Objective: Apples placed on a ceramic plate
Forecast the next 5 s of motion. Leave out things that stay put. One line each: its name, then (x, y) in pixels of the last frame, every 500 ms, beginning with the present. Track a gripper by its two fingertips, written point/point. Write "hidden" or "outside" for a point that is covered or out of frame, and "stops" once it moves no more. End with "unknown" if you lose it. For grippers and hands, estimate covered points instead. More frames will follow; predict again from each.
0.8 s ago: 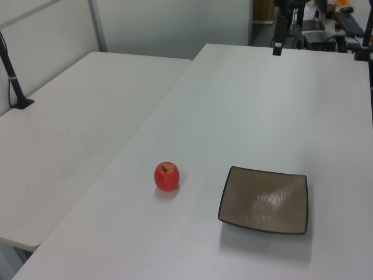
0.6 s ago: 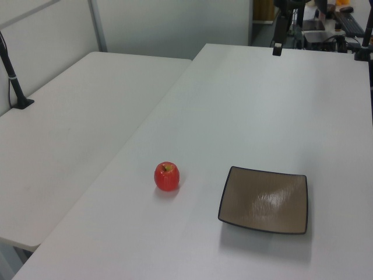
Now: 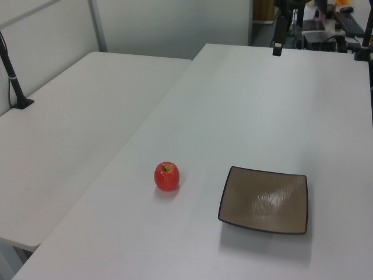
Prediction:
red apple: (167, 176) (167, 176) (167, 176) (167, 176) (167, 176) (167, 176) (167, 176) (166, 176) (166, 176) (163, 158) (174, 114)
gripper: (281, 45)/(276, 55) (270, 48)/(266, 60) (227, 63)/(223, 76) (189, 91)/(183, 104) (171, 123)/(164, 138) (164, 150)/(159, 168) (165, 162)/(161, 183) (167, 168)/(163, 189) (166, 171)/(162, 188) (162, 161)/(158, 178) (172, 111)/(165, 125)

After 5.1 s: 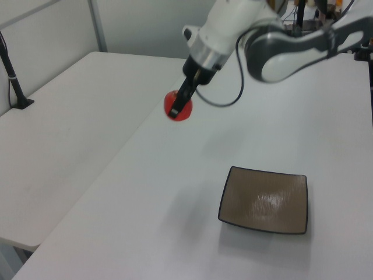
red apple: (178, 106) (221, 92) (260, 105) (276, 145) (268, 178) (259, 193) (257, 197) (260, 197) stops
gripper: (178, 103)/(170, 117) (221, 85)/(214, 99) (258, 97)/(257, 112) (274, 137)/(278, 155) (265, 173)/(270, 191) (255, 190)/(259, 209) (251, 191)/(255, 211) (252, 186)/(254, 211) (252, 159)/(251, 184) (270, 95)/(259, 112) (289, 50)/(273, 60)

